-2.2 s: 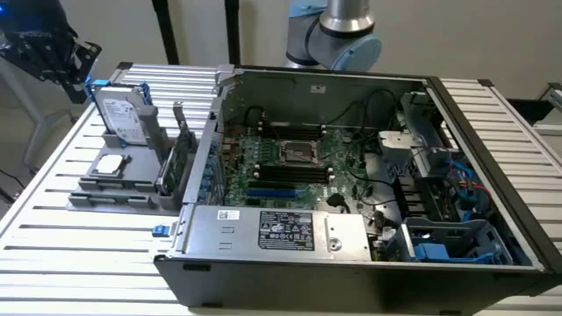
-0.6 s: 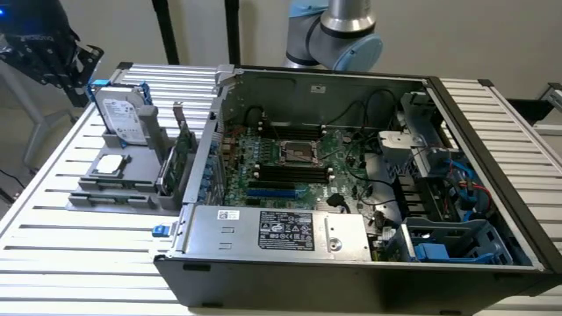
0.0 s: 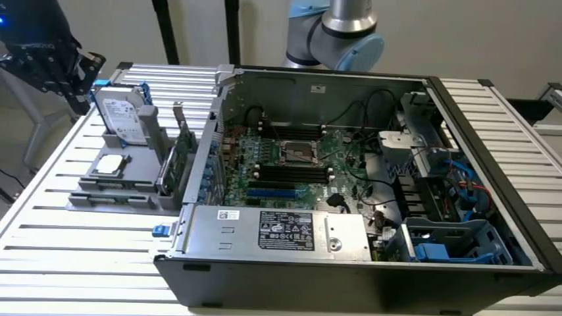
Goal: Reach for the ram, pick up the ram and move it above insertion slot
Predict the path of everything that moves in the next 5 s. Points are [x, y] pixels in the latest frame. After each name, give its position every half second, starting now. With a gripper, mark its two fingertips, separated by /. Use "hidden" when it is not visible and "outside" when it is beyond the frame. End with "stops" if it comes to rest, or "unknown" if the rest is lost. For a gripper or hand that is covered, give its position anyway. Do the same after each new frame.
gripper: [84, 111]/[84, 111] [88, 119]/[88, 119] [92, 127]/[92, 127] [95, 136]/[95, 136] [99, 143]/[98, 143] [98, 145]/[98, 145] stops

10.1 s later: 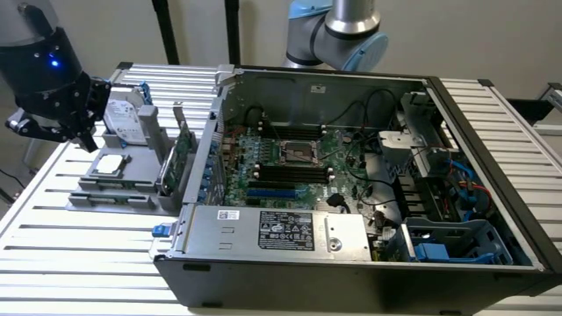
gripper: [91, 150]/[91, 150] [91, 150]/[91, 151] [91, 151]/[90, 151] [90, 151]/[90, 151] [90, 151]/[90, 152] [90, 152]/[90, 152] [91, 151]/[89, 153] [94, 148]/[87, 158] [96, 152]/[90, 162] [98, 156]/[92, 166] [100, 159]/[94, 169]

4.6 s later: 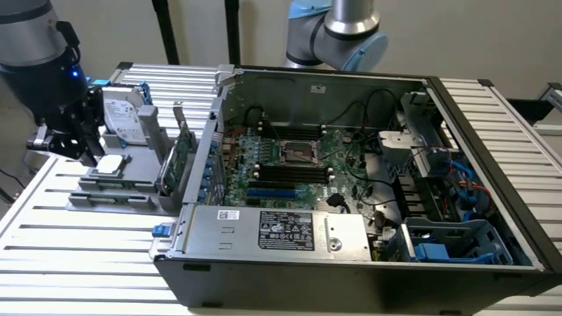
gripper: [99, 156]/[92, 166] [101, 160]/[94, 170] [102, 164]/[96, 174] [104, 168]/[98, 177] [106, 171]/[100, 181] [108, 175]/[102, 184] [109, 178]/[103, 188] [110, 181]/[104, 191] [111, 184]/[106, 194] [113, 187]/[107, 197] [114, 191]/[109, 200]

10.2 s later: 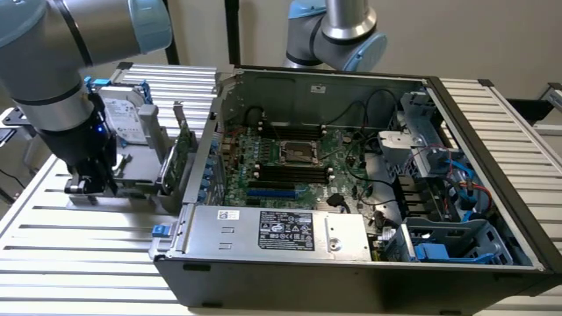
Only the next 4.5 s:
green RAM stick: [108, 193] [104, 187] [101, 179] [98, 169] [102, 159] [105, 149] [109, 139] [118, 128] [130, 121] [145, 121]
gripper: [112, 193]/[111, 195] [108, 187]/[107, 188] [104, 179]/[103, 180] [104, 170]/[103, 172] [106, 161]/[105, 163] [111, 151]/[110, 153] [118, 141]/[117, 142] [127, 129]/[126, 131] [139, 122]/[138, 123] [155, 121]/[154, 123]

